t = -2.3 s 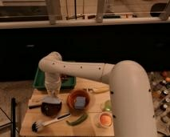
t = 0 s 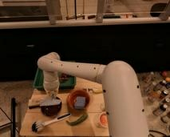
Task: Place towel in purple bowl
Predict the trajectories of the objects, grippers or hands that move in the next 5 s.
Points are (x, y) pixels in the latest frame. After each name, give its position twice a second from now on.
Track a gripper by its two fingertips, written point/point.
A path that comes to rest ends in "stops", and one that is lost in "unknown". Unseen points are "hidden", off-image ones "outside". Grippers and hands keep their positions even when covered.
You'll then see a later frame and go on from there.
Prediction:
robot's right gripper: (58, 99)/(46, 102) (60, 98)/(44, 102) (62, 97)/(44, 101) (63, 97)/(44, 102) stops

